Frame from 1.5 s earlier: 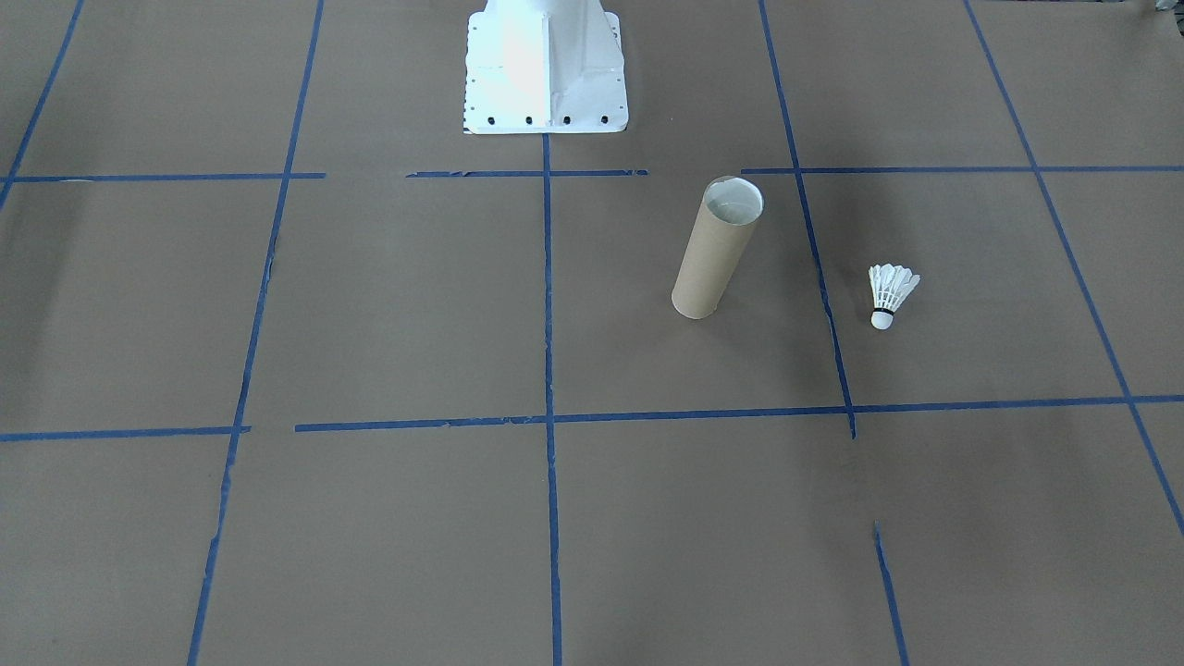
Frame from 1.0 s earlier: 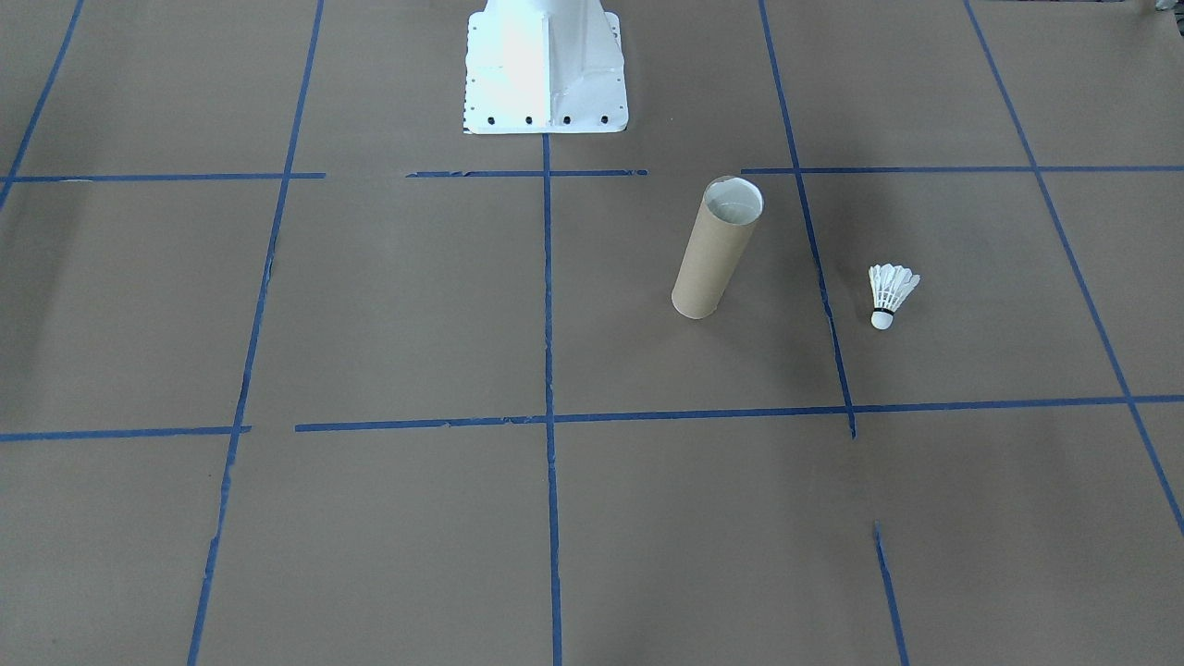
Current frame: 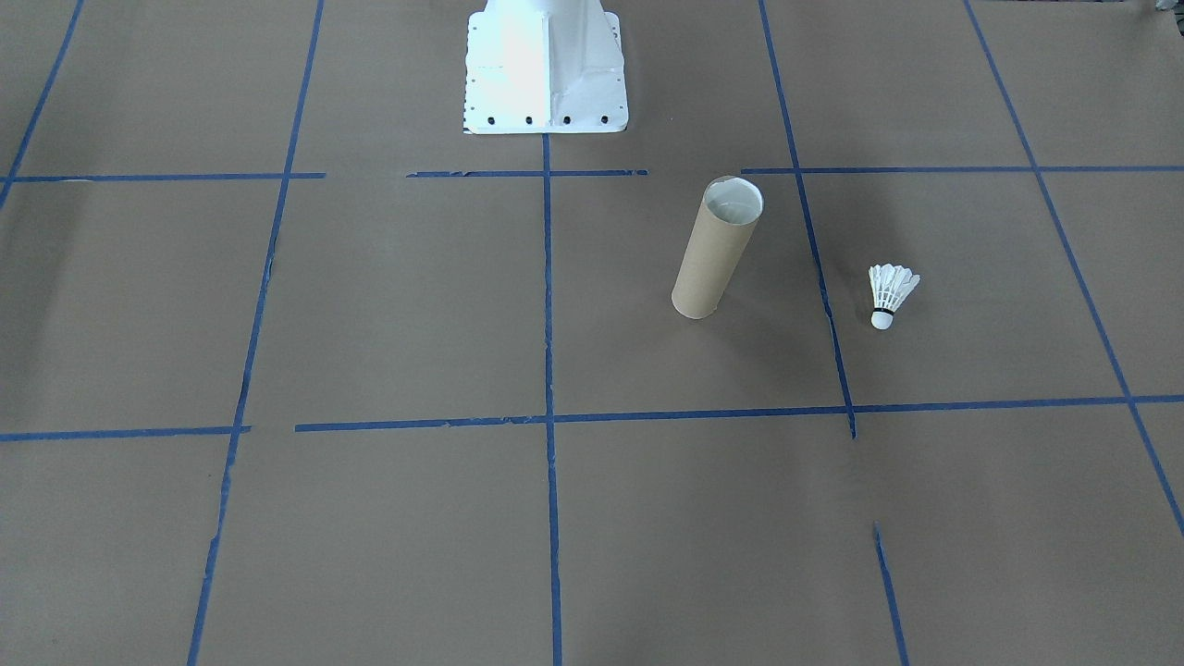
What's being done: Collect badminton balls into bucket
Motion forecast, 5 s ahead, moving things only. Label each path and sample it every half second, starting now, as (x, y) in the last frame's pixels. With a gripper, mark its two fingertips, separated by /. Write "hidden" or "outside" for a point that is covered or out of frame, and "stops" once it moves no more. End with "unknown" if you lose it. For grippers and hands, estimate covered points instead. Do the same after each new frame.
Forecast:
black two-finger gripper: outside outside outside (988, 233)/(992, 242) (936, 258)/(940, 266) (918, 270)/(922, 277) (905, 279)/(909, 287) (890, 287)/(892, 295) (884, 294)/(885, 301) stops

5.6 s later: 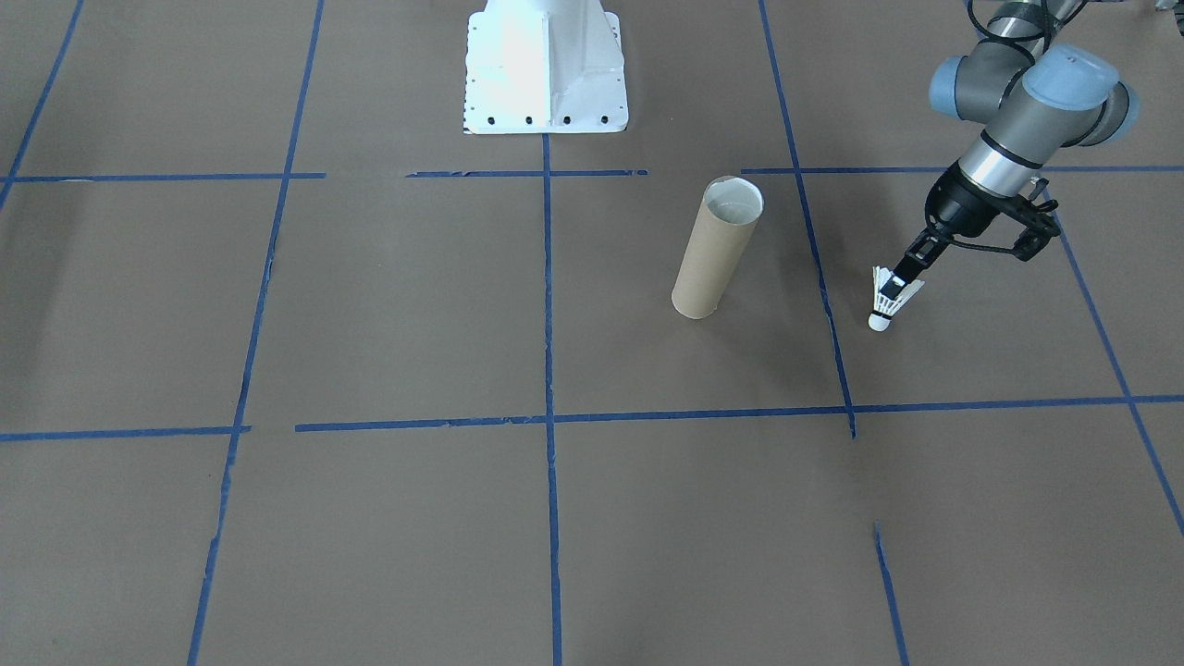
white feather shuttlecock: (892, 296) (890, 282) (920, 274) (953, 266) (986, 258) (968, 239) (913, 221) (833, 206) (759, 192) stops
black two-finger gripper: (886, 290)/(888, 296) (886, 277)/(888, 282) (913, 263)/(916, 269) (942, 250)/(948, 255) (972, 236)/(979, 242) (943, 218)/(951, 222) (883, 203)/(890, 207) (800, 193)/(807, 195) (724, 183)/(731, 184) (728, 177)/(736, 176) (730, 177)/(738, 177)

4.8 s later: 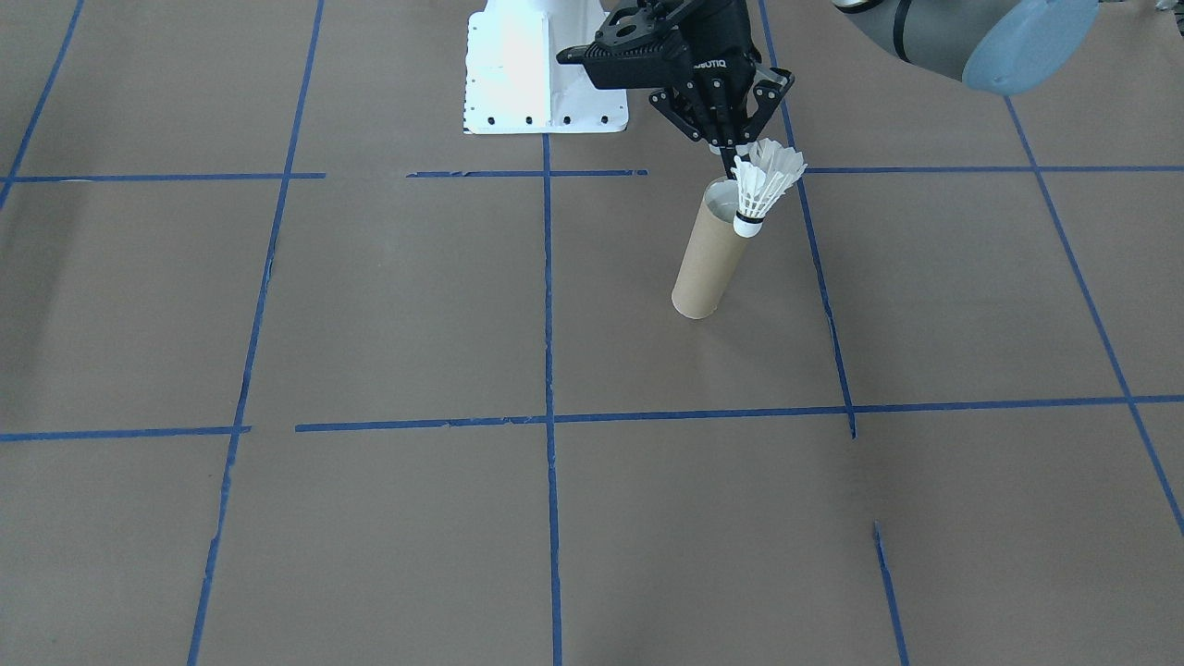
white feather shuttlecock: (764, 183) (762, 191) (761, 197) (762, 191) (764, 184) (765, 178) (754, 187) (743, 196) (733, 204) stops
black two-finger gripper: (731, 174)/(738, 172) (730, 182)/(738, 183) (729, 188)/(738, 192) (732, 181)/(741, 184) (735, 173)/(743, 177) (738, 166)/(746, 170) (731, 163)/(747, 172) (724, 160)/(748, 174) (719, 158)/(752, 177) (732, 167)/(786, 194) (746, 176)/(819, 212)

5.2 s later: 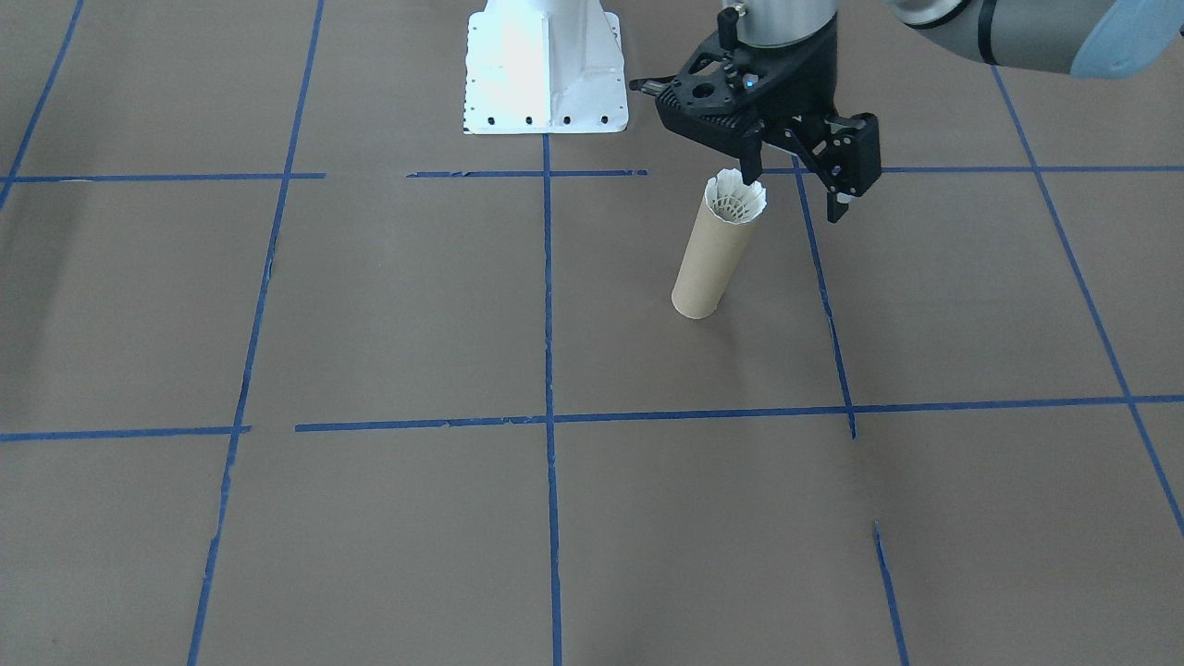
black two-finger gripper: (751, 179)/(832, 218) (832, 240)/(923, 266) (912, 300)/(1014, 315) outside outside outside outside outside outside outside outside

